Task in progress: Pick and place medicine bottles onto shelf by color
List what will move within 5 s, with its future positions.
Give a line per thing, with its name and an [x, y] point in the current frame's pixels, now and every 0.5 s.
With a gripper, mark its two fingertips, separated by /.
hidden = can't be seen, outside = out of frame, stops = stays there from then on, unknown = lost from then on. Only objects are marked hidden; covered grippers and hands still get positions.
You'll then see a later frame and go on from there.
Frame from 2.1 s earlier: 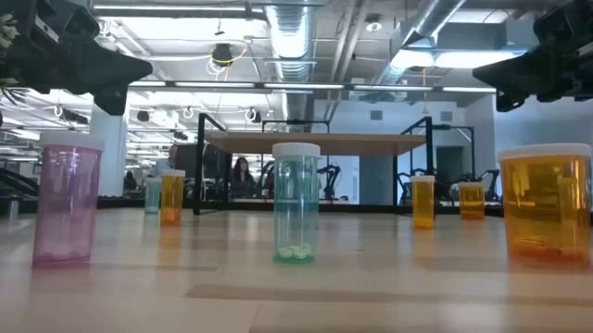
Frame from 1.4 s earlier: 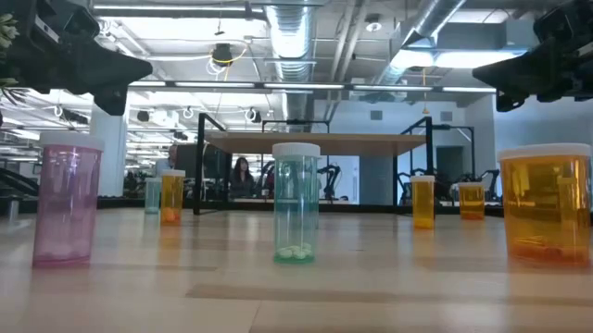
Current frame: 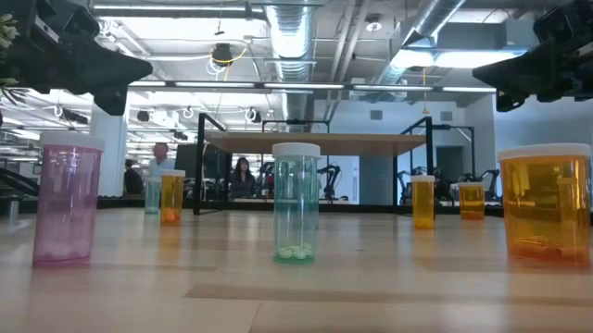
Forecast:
robot's left gripper: [150, 72]/[150, 72] [150, 72]/[150, 72] [150, 72]/[150, 72] [150, 72]/[150, 72] [156, 70]/[156, 70] [145, 92]/[146, 90] [141, 135]/[149, 131] [135, 161]/[149, 159] [140, 174]/[155, 174] [146, 184]/[161, 186] [150, 187]/[161, 188]

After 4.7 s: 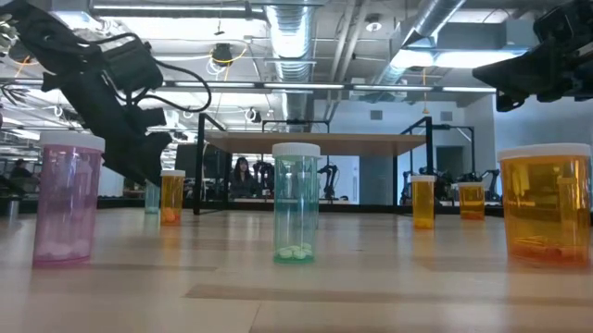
small green pill bottle: [153, 195] [153, 195] [154, 194] [155, 191] [162, 157] [192, 104] [222, 95] [244, 114] [252, 124] stops
robot's left gripper: [149, 186]/[163, 188] [150, 187]/[161, 188] [152, 187]/[159, 188] [153, 187]/[160, 187] [157, 156]/[164, 155] [188, 88]/[194, 86] [238, 88]/[243, 87] [250, 119]/[256, 119] [250, 123]/[256, 123] [247, 125]/[254, 124] [245, 126]/[254, 125]

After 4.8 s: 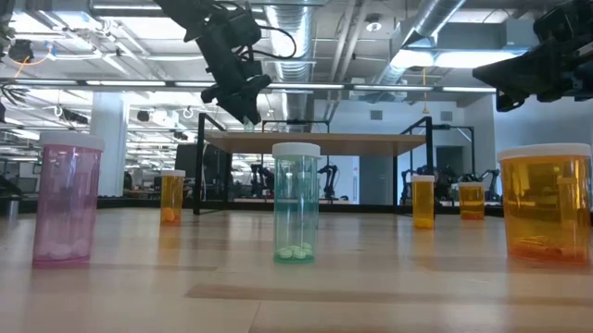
robot's left gripper: [246, 125]/[255, 124] [240, 122]/[250, 122] [236, 76]/[247, 72] [226, 44]/[233, 30] [215, 45]/[217, 24] [214, 44]/[215, 22] [213, 44]/[215, 23] [213, 46]/[215, 24] [214, 43]/[215, 20] stops
robot's right gripper: [476, 78]/[475, 78] [476, 78]/[475, 78] [476, 78]/[475, 78] [476, 78]/[475, 78] [476, 78]/[475, 78] [476, 78]/[475, 78] [476, 78]/[475, 78] [476, 78]/[475, 78] [476, 78]/[475, 78] [476, 74]/[475, 75] [476, 57]/[475, 57]

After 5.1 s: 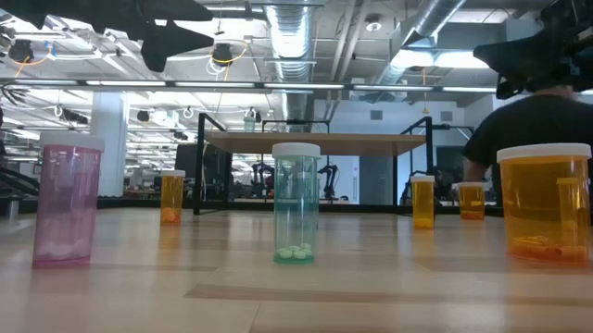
robot's right gripper: [476, 54]/[475, 54] [461, 65]/[461, 69] [460, 59]/[462, 70] [458, 115]/[468, 121] [475, 146]/[489, 149] [476, 149]/[496, 153] [473, 158]/[492, 160] [467, 167]/[488, 168] [460, 173]/[486, 174] [459, 175]/[488, 177] [460, 179]/[490, 181]

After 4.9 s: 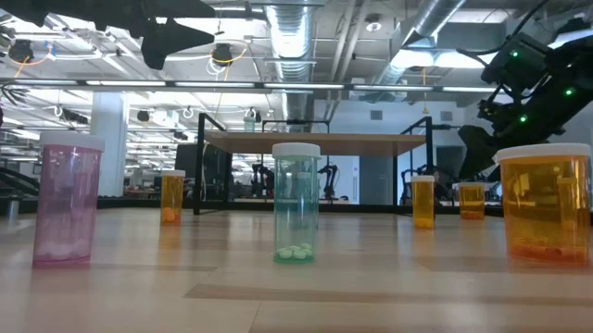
wide amber pill bottle: [472, 201] [472, 201] [472, 201] [471, 197] [464, 174] [449, 129] [434, 84] [400, 59] [335, 65] [296, 97] [293, 121]
robot's left gripper: [215, 38]/[215, 16] [215, 38]/[215, 16] [215, 38]/[215, 16] [215, 38]/[215, 16] [215, 38]/[215, 16] [215, 36]/[215, 14] [217, 23]/outside outside [215, 35]/[214, 14] stops
robot's right gripper: [460, 176]/[490, 179] [458, 190]/[488, 188] [461, 193]/[483, 192] [463, 193]/[480, 192] [456, 174]/[472, 173] [456, 128]/[471, 133] [445, 67]/[456, 77] [396, 37]/[406, 48] [329, 53]/[339, 61] [289, 91]/[299, 97] [288, 116]/[298, 121]

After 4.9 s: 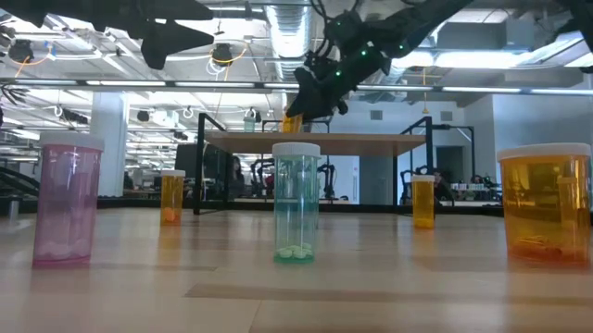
robot's left gripper: [214, 40]/[213, 18] [214, 39]/[213, 18] [214, 41]/[213, 19] [211, 49]/[208, 27] [210, 83]/[209, 64] [138, 128]/[138, 122] [114, 130]/[112, 121] [101, 155]/[98, 149] [93, 172]/[90, 169] [90, 183]/[89, 186] [98, 180]/[96, 180]
robot's right gripper: [287, 115]/[297, 119] [293, 121]/[304, 126] [296, 109]/[310, 115] [320, 73]/[331, 80] [348, 61]/[355, 70] stops

